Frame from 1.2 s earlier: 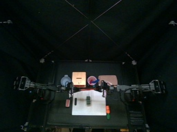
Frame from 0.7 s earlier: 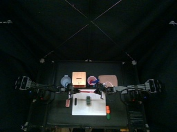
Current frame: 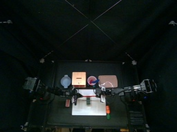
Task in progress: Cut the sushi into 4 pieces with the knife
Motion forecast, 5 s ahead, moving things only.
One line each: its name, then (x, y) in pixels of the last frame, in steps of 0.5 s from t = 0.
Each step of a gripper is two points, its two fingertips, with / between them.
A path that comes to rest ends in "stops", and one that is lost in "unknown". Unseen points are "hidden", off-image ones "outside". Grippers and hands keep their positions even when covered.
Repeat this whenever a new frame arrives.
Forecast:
red knife: (90, 96) (90, 97) (90, 97) (90, 98) (91, 96) (91, 96) (90, 100) (90, 101) (90, 102) (90, 100) (90, 98)
sushi roll piece: (88, 98) (88, 97) (88, 97) (86, 95) (85, 94) stops
left gripper: (83, 96)/(83, 96) (83, 96)/(83, 97) (84, 97)/(84, 98) (84, 97)/(84, 98) (84, 96)/(84, 97) (84, 96)/(84, 97) (84, 99)/(84, 100) (84, 101)/(84, 101) (84, 101)/(84, 102) (84, 100)/(84, 101) (84, 98)/(84, 99)
right gripper: (95, 96)/(95, 97) (95, 96)/(95, 97) (95, 96)/(95, 98) (95, 97)/(95, 98) (96, 96)/(96, 97) (96, 96)/(96, 97) (95, 99)/(95, 100) (95, 101)/(95, 102) (95, 101)/(95, 102) (96, 100)/(96, 101) (95, 98)/(95, 99)

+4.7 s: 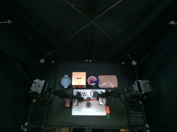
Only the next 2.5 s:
red knife: (91, 100) (90, 97) (90, 102) (90, 104) (90, 105) (90, 106)
sushi roll piece: (89, 103) (89, 103) (89, 103) (89, 103) (88, 100) (88, 100)
left gripper: (85, 99)/(85, 100) (84, 97)/(84, 98) (84, 102)/(84, 103) (84, 103)/(84, 104) (84, 104)/(84, 105) (84, 106)/(84, 106)
right gripper: (96, 99)/(96, 100) (95, 97)/(95, 98) (95, 102)/(95, 103) (95, 103)/(95, 104) (95, 104)/(95, 105) (95, 105)/(95, 107)

